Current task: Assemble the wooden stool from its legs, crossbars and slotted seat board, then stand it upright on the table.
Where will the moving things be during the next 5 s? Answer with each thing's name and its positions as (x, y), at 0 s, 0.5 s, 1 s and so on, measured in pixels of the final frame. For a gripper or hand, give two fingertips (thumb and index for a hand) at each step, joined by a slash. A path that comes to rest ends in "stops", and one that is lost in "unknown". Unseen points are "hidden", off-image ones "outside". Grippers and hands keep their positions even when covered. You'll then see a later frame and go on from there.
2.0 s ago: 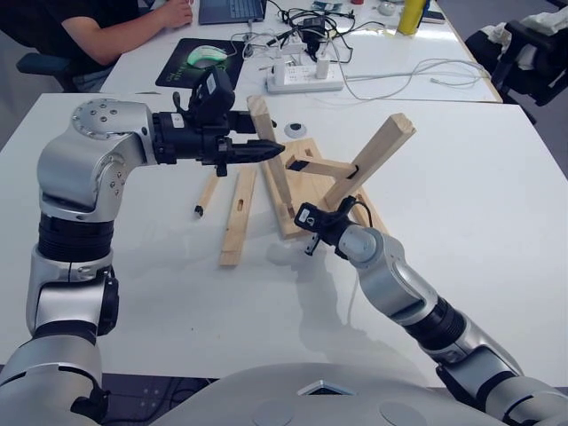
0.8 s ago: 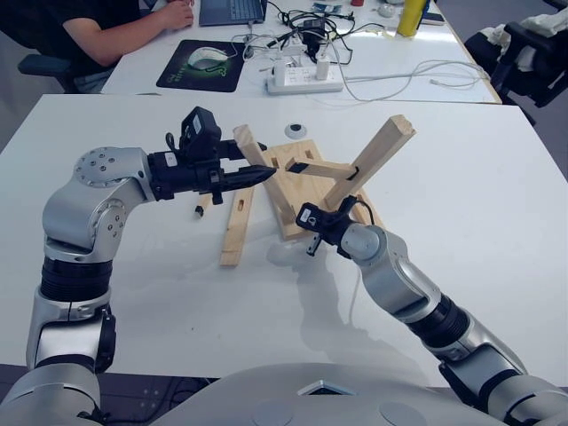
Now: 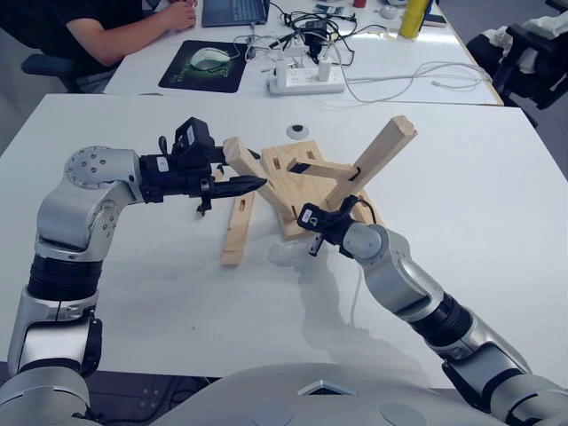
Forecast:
wooden stool leg: (263, 179) (266, 179) (269, 180) (269, 179) (269, 178) (269, 176) (270, 176) (270, 175) (275, 173) (279, 171) (281, 172)
left gripper: (267, 181)/(260, 157) (273, 179)/(266, 155) (277, 181)/(271, 158) (276, 180)/(270, 157) (278, 180)/(272, 156) (278, 179)/(273, 155) (279, 178)/(273, 154) (279, 177)/(273, 153) (284, 175)/(279, 151) (290, 174)/(285, 150) (291, 174)/(286, 150)
right gripper: (306, 217)/(310, 214) (307, 218)/(311, 215) (307, 218)/(311, 215) (306, 218)/(310, 215) (298, 210)/(302, 207) (305, 156)/(309, 153) (308, 123)/(313, 121) (302, 137)/(307, 133) (294, 162)/(299, 158) (358, 67)/(365, 66) (408, 26)/(417, 25)

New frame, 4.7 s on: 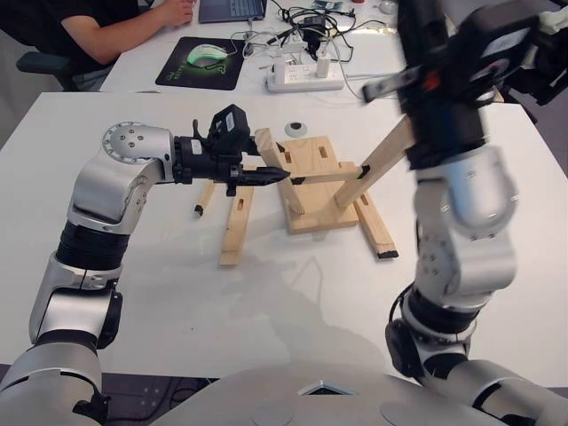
wooden stool leg: (280, 171) (281, 172) (283, 172) (273, 173) (273, 172) (277, 174) (279, 175) (279, 175) (283, 177) (287, 178) (291, 179)
wooden stool leg: (379, 162) (380, 164) (381, 166) (372, 169) (371, 168) (377, 169) (379, 170) (379, 171) (383, 172) (388, 174) (392, 175)
wooden crossbar with black ends: (328, 175) (329, 176) (330, 178) (322, 180) (321, 179) (326, 181) (327, 182) (327, 182) (331, 184) (335, 185) (339, 186)
left gripper: (290, 174)/(285, 150) (292, 175)/(287, 151) (294, 176)/(290, 152) (283, 176)/(279, 152) (283, 176)/(278, 152) (288, 177)/(283, 153) (289, 178)/(285, 154) (289, 179)/(285, 155) (294, 181)/(291, 156) (299, 182)/(296, 157) (304, 183)/(300, 158)
right gripper: (401, 0)/(411, 0) (413, 43)/(421, 42) (425, 86)/(432, 84) (432, 101)/(438, 99) (414, 118)/(419, 115) (402, 154)/(405, 151) (382, 188)/(386, 184) (357, 207)/(361, 203) (348, 219)/(351, 215) (341, 226)/(345, 222) (340, 225)/(344, 221)

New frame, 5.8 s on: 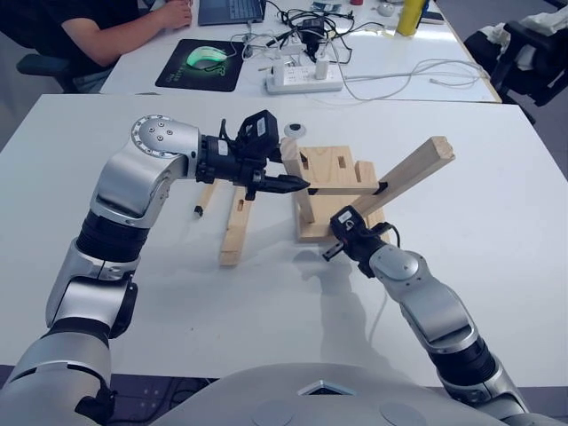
slotted wooden seat board: (328, 193) (326, 191) (323, 190) (318, 185) (312, 180) (307, 176) (306, 176) (305, 176) (303, 176) stops
wooden stool leg: (297, 180) (294, 178) (291, 176) (281, 168) (272, 160) (262, 153) (261, 153) (259, 154) (259, 155) (260, 158) (261, 159)
wooden stool leg: (399, 178) (395, 176) (391, 174) (380, 170) (368, 167) (357, 163) stops
wooden crossbar with black ends: (345, 188) (342, 186) (338, 184) (328, 178) (317, 172) (307, 167) stops
left gripper: (311, 185)/(307, 160) (285, 177)/(275, 143) (259, 170)/(243, 127) (240, 114)/(227, 85) (220, 57)/(210, 42) (201, 0)/(193, 0) (223, 17)/(217, 17) (268, 43)/(264, 42) outside outside (304, 67)/(299, 65)
right gripper: (338, 223)/(343, 219) (335, 221)/(339, 217) (332, 218)/(336, 215) (323, 214)/(328, 210) (315, 209)/(319, 206) (306, 204)/(311, 201) (305, 204)/(310, 201) stops
human hand on the left: (184, 3)/(192, 10) (183, 5)/(191, 12) (182, 7)/(191, 14) (180, 7)/(188, 14) (177, 8)/(185, 15) (175, 8)/(183, 15) (174, 8)/(182, 15) (173, 7)/(181, 15) (174, 8)/(182, 16) (175, 10)/(183, 17) (178, 12)/(186, 19)

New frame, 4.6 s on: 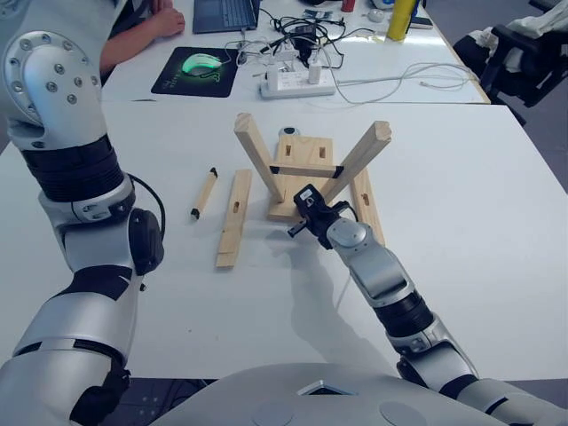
left gripper: outside (304, 67)/(299, 65) (293, 54)/(288, 51) (266, 45)/(260, 43) (175, 57)/(168, 56) (172, 88)/(166, 87) (169, 120)/(164, 119) (231, 123)/(225, 122) (122, 117)/(116, 117) (167, 139)/(161, 139) (232, 113)/(226, 110)
right gripper: (302, 205)/(306, 202) (302, 206)/(306, 203) (301, 206)/(305, 204) (302, 197)/(306, 195) (312, 151)/(317, 148) (372, 139)/(377, 137) (431, 127)/(437, 126) (377, 130)/(382, 128) (444, 144)/(449, 143) (420, 150)/(425, 149) (388, 143)/(393, 140)
human hand on the left: (176, 11)/(184, 18) (178, 12)/(186, 20) (177, 13)/(185, 21) (176, 12)/(184, 19) (176, 1)/(184, 8) (177, 2)/(185, 11) (178, 3)/(187, 13) (174, 0)/(183, 2) (180, 0)/(191, 0) stops

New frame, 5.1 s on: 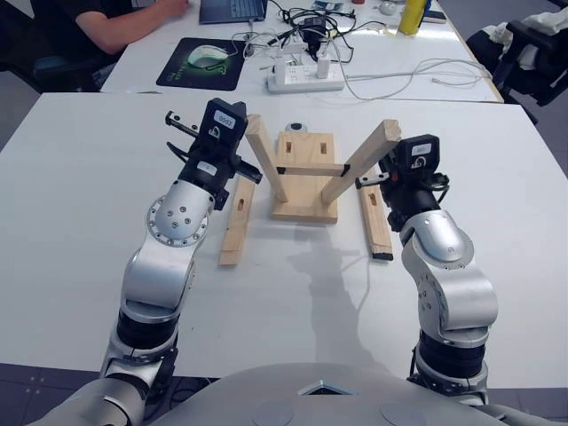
slotted wooden seat board: (305, 176) (305, 176) (306, 177) (307, 179) (307, 180) (307, 180) (307, 179) (305, 179) (306, 179) (309, 181) (318, 184)
wooden stool leg: (267, 159) (265, 158) (268, 160) (271, 161) (271, 162) (271, 162) (270, 162) (272, 164) (276, 167) (283, 171) (304, 178)
wooden stool leg: (360, 162) (360, 162) (363, 163) (365, 165) (365, 166) (365, 166) (364, 165) (363, 161) (367, 160) (375, 161) (392, 161)
wooden crossbar with black ends: (312, 169) (312, 169) (315, 171) (317, 173) (317, 174) (317, 174) (316, 173) (316, 172) (320, 173) (328, 175) (347, 178)
left gripper: (246, 105)/(240, 102) (182, 110)/(176, 109) (195, 117)/(189, 116) (208, 124)/(203, 122) (207, 117)/(202, 114) (204, 95)/(198, 93) (224, 18)/(216, 18) (278, 56)/(272, 53) (250, 63)/(244, 60) (162, 28)/(155, 27) (93, 0)/(84, 0)
right gripper: (381, 140)/(386, 138) (423, 128)/(429, 126) (406, 166)/(411, 164) (388, 204)/(393, 201) (336, 221)/(340, 217) (309, 210)/(314, 207) (308, 206)/(312, 204) (308, 207)/(312, 204) (311, 208)/(315, 204) (315, 208)/(319, 205) (330, 209)/(333, 206)

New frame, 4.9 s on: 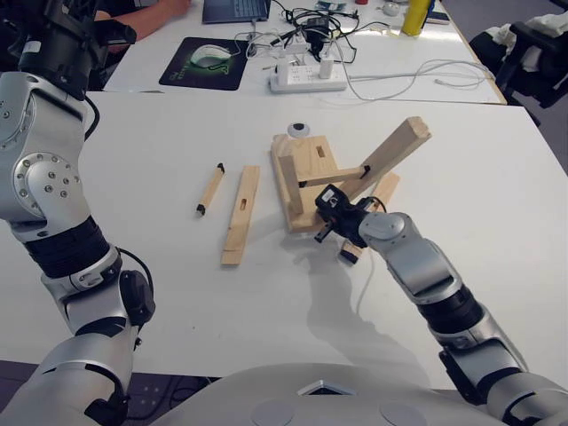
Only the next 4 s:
slotted wooden seat board: (311, 182) (358, 193) (339, 196) (317, 200) (299, 202) (299, 202) (301, 200) (334, 177) (343, 171)
wooden stool leg: (288, 175) (372, 189) (336, 190) (302, 197) (275, 203) (275, 203) (279, 201) (334, 106) (346, 83)
wooden stool leg: (381, 162) (450, 165) (426, 172) (395, 178) (371, 182) (371, 182) (374, 178) (407, 120) (414, 105)
wooden crossbar with black ends: (334, 177) (408, 185) (377, 191) (347, 197) (322, 201) (322, 201) (326, 198) (368, 120) (378, 100)
wooden leg with black taped end: (371, 217) (421, 220) (406, 215) (414, 217) (421, 218) (421, 218) (421, 218) (423, 215) (424, 212)
left gripper: (92, 0)/(83, 0) (91, 0)/(83, 0) (112, 0)/(103, 0) (95, 0)/(86, 0) (87, 0)/(78, 0) (115, 0)/(106, 0) (131, 0)/(122, 0) (110, 0)/(101, 0) (124, 0)/(116, 0)
right gripper: (319, 209)/(322, 205) (377, 218)/(380, 214) (348, 224)/(351, 219) (354, 238)/(356, 234) (342, 252)/(343, 249) (270, 269)/(272, 266) (269, 261)/(272, 257) (318, 223)/(321, 219) (331, 183)/(335, 179)

